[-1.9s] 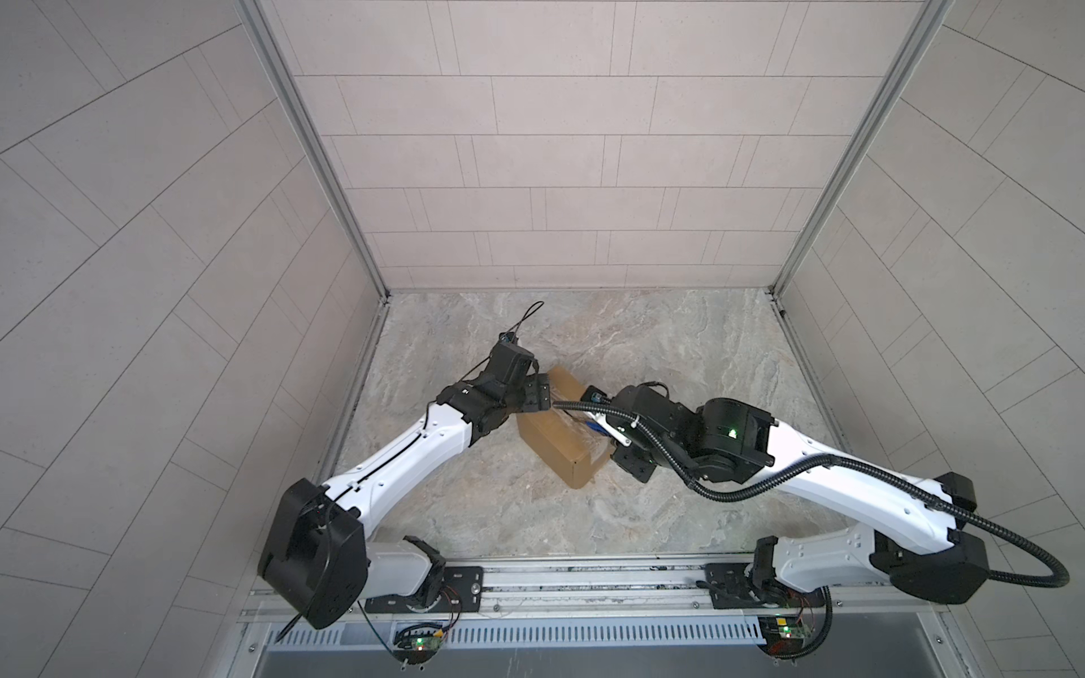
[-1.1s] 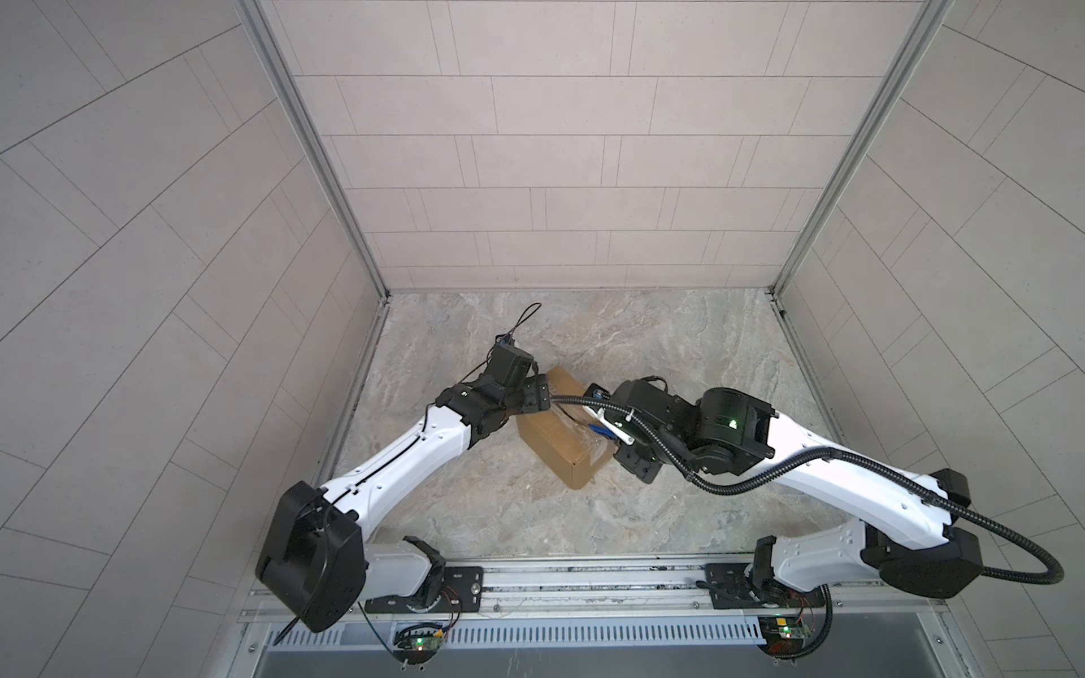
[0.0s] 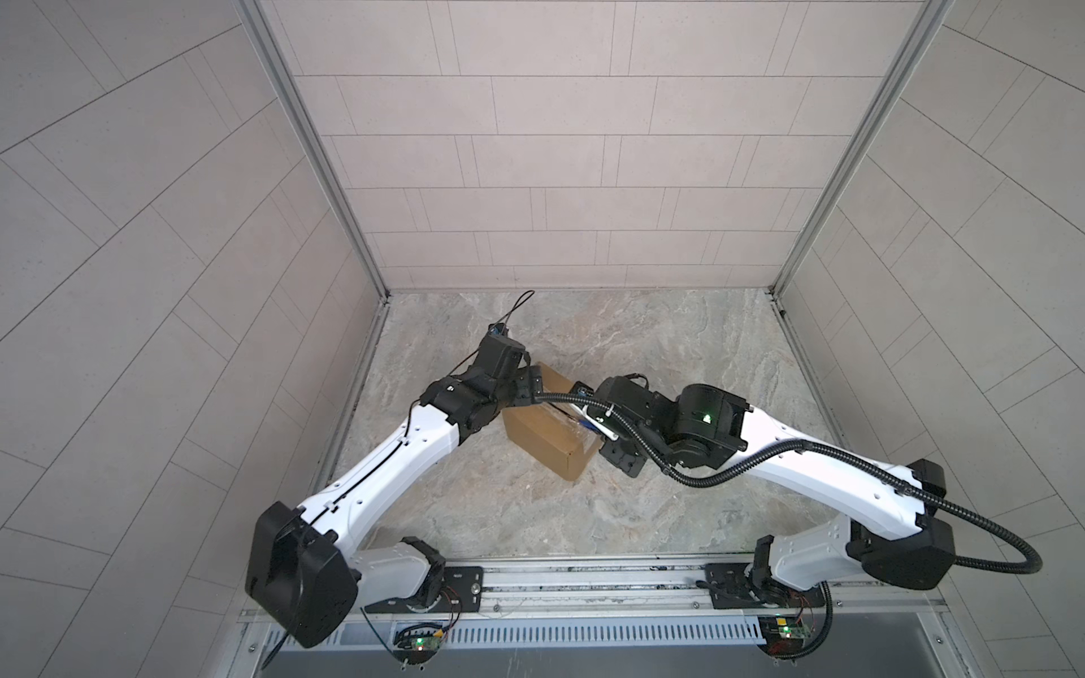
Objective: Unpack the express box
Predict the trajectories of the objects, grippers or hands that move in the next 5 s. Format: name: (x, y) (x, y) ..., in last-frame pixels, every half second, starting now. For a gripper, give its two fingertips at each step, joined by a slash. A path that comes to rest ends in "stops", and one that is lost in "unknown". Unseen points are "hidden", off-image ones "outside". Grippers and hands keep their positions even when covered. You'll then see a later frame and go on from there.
brown cardboard box: (556, 422) (558, 420) (555, 418) (555, 417) (553, 414) (552, 413) (550, 411) (548, 408) stops
blue utility knife: (587, 424) (595, 425) (590, 424) (595, 426) (593, 424) (598, 425) (595, 424) (600, 427) (621, 427) (630, 417) (619, 408)
right gripper: (593, 434)/(600, 427) (602, 436)/(609, 429) (597, 434)/(604, 428) (602, 436)/(609, 429) (600, 435)/(607, 428) (605, 437)/(612, 430) (602, 436)/(609, 429) (607, 439)/(614, 432) (628, 441)/(635, 434) (638, 432)/(645, 425) (626, 424)/(633, 417)

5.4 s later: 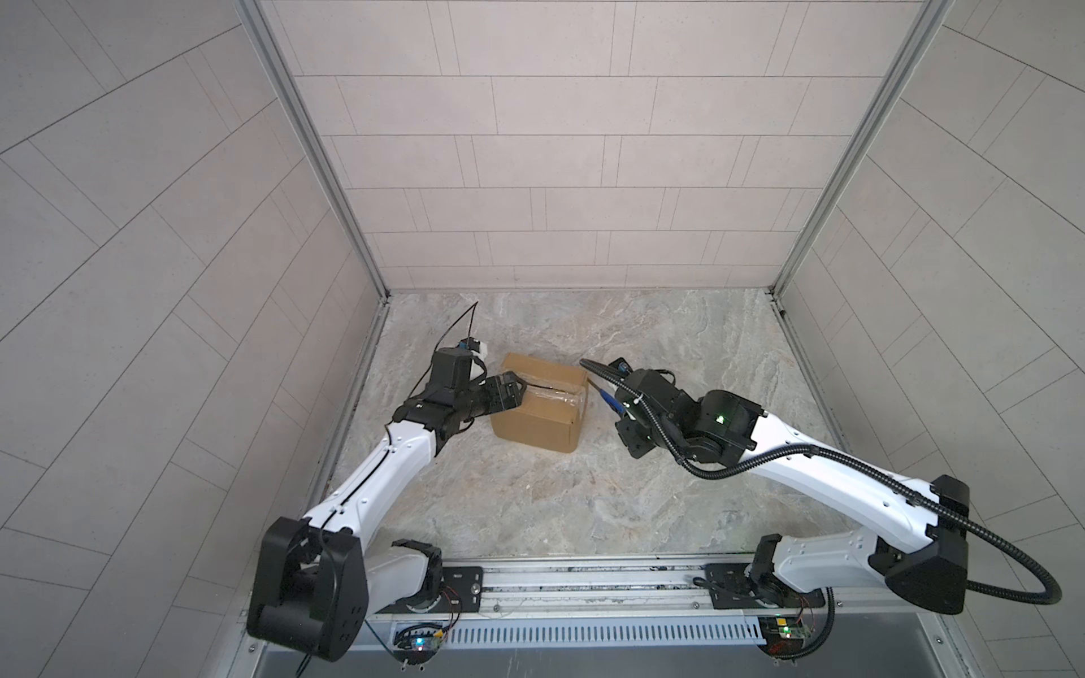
brown cardboard box: (541, 402) (546, 404) (550, 405) (554, 396) (558, 392) (559, 391) (565, 392) stops
blue utility knife: (610, 402) (624, 398) (627, 392) (607, 358) (633, 371) (630, 380) (619, 356) (615, 336) (598, 328) (580, 327) (573, 328)
left gripper: (526, 392)/(524, 383) (525, 387)/(523, 379) (528, 386)/(526, 380) (554, 404)/(552, 398) (542, 388)/(540, 382) (546, 384)/(544, 378) (565, 393)/(563, 387) (564, 363)/(561, 359) (565, 331)/(561, 325) (570, 315)/(565, 309) (570, 309)/(566, 304)
right gripper: (617, 417)/(624, 410) (632, 413)/(639, 406) (635, 406)/(642, 400) (613, 370)/(620, 364) (639, 384)/(646, 378) (636, 394)/(643, 387) (626, 368)/(633, 362) (625, 356)/(633, 348) (610, 353)/(619, 344) (594, 353)/(602, 343) (586, 352)/(594, 343)

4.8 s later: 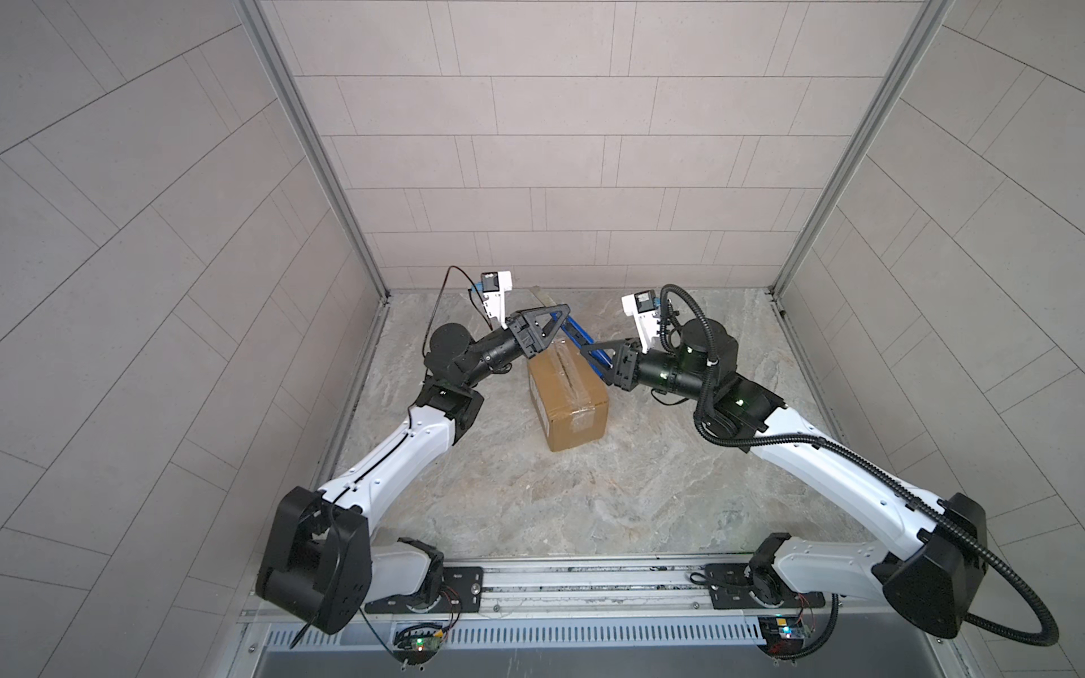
blue utility knife: (573, 331) (573, 325) (568, 323) (565, 315) (563, 312) (561, 308) (594, 314) (611, 337) (588, 377) (581, 383) (581, 382)
left gripper: (570, 310)/(566, 305) (571, 307)/(566, 302) (566, 302)/(561, 297) (559, 292)/(554, 286) (558, 288)/(553, 283) (556, 286)/(551, 281) (549, 330)/(546, 323) (545, 371)/(543, 362) (550, 386)/(546, 378) stops
right gripper: (587, 353)/(595, 344) (585, 351)/(593, 341) (587, 346)/(596, 336) (590, 339)/(598, 329) (583, 332)/(590, 324) (583, 331)/(590, 322) (611, 333)/(618, 325) (624, 351)/(631, 344) (596, 387)/(603, 381) (587, 393)/(593, 386) (586, 392)/(593, 385)

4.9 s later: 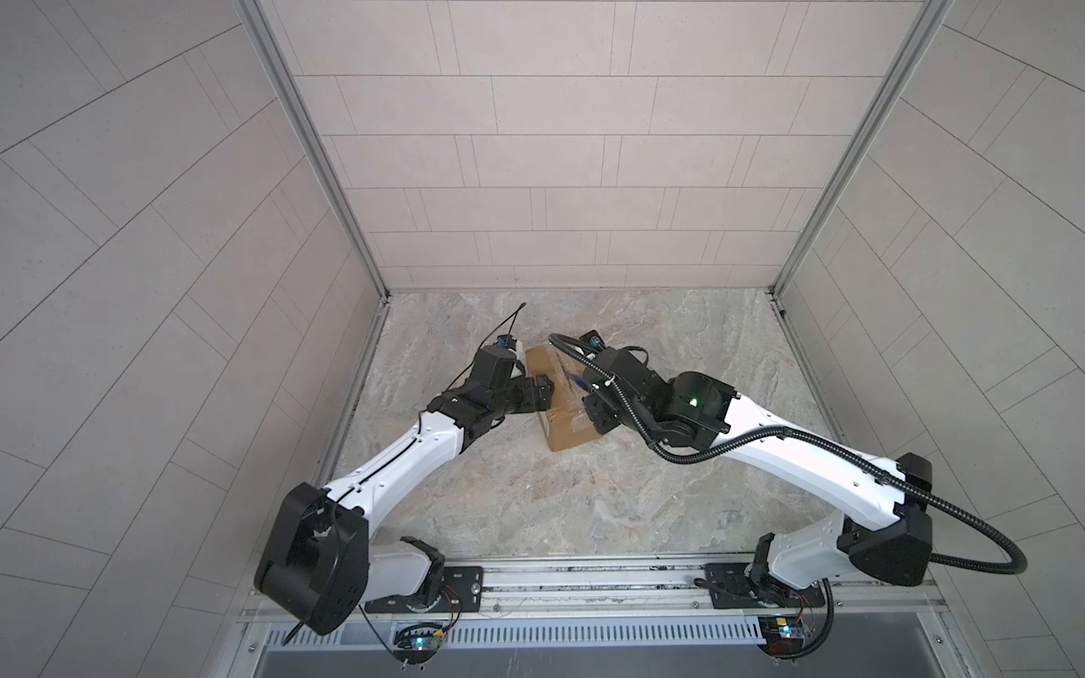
blue utility knife: (581, 381) (578, 385) (578, 389) (578, 391) (577, 390) (576, 390) (573, 391) (571, 393) (573, 397) stops
right gripper: (587, 392)/(593, 385) (583, 395)/(590, 388) (582, 399)/(589, 392) (581, 401)/(588, 395) (581, 401)/(588, 394) (581, 400)/(588, 393) (578, 402)/(585, 395) (576, 403)/(583, 396) (579, 407)/(585, 400) stops

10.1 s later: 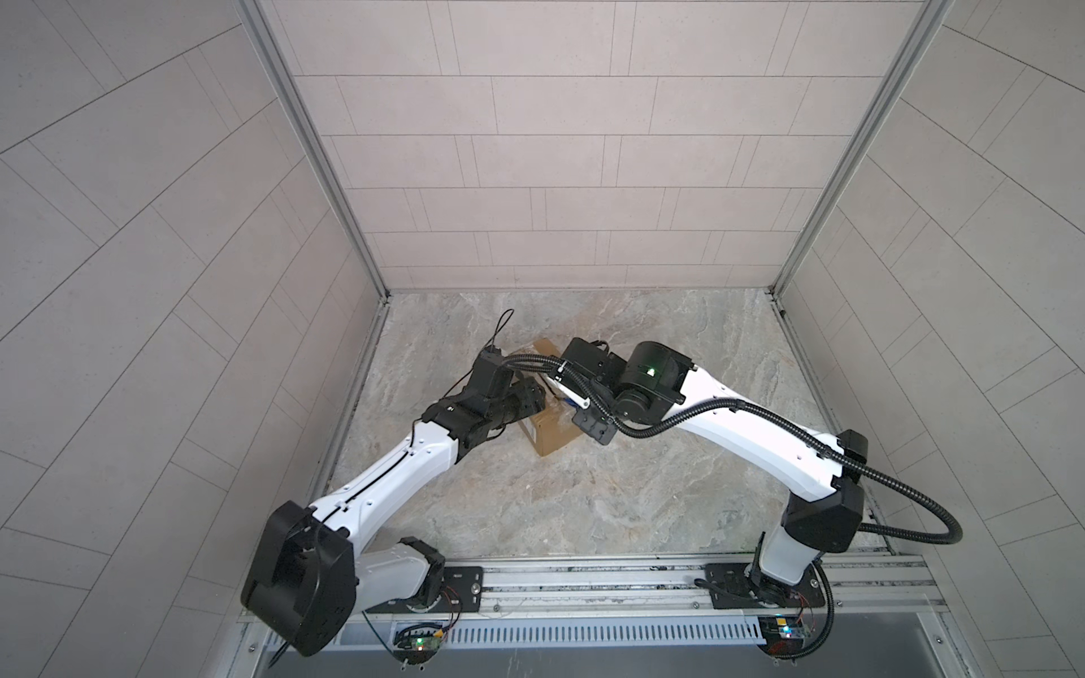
blue utility knife: (566, 397) (571, 398) (566, 398) (567, 399) (570, 400) (565, 400) (575, 405) (571, 404) (576, 397) (613, 390) (624, 417)
right gripper: (571, 408)/(578, 402) (576, 410)/(582, 403) (571, 410)/(578, 403) (572, 411)/(579, 404) (575, 412)/(581, 405) (570, 412)/(576, 405) (580, 415)/(587, 408) (576, 416)/(583, 409) (583, 409)/(590, 402) (625, 405)/(631, 399) (634, 434)/(641, 427)

